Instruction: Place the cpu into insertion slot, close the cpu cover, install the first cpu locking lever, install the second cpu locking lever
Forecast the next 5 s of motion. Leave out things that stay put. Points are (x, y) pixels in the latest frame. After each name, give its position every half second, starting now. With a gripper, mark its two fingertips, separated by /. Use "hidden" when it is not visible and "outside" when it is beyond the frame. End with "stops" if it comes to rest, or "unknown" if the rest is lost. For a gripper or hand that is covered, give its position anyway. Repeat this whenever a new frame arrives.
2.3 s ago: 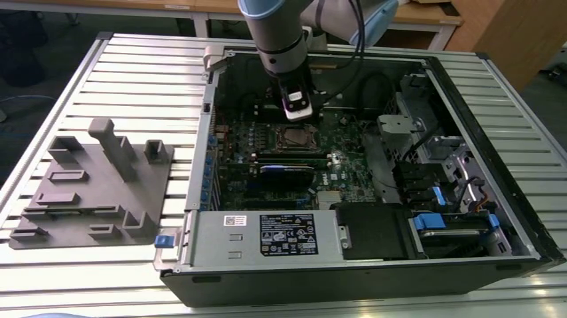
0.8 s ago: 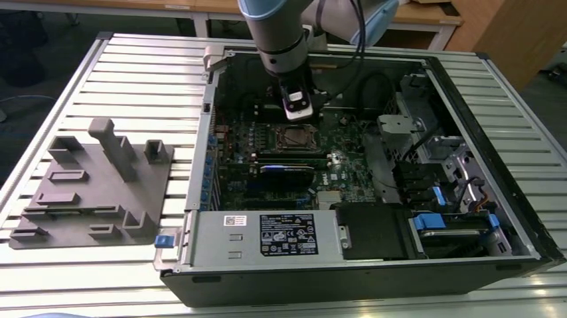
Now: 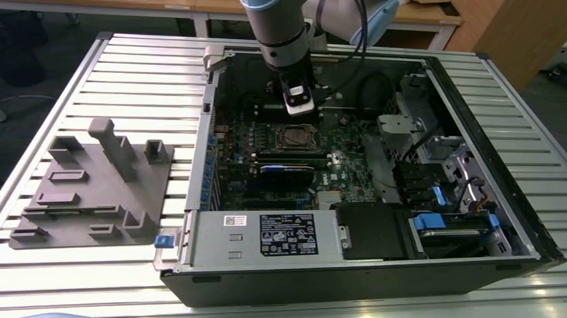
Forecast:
gripper: (304, 116)/(304, 116) (304, 116)/(304, 116) (298, 119)/(298, 119) (293, 121)/(293, 121) (293, 121)/(293, 121) (294, 118)/(293, 118) (293, 119)/(293, 119) (296, 122)/(295, 122) (300, 122)/(300, 122) stops

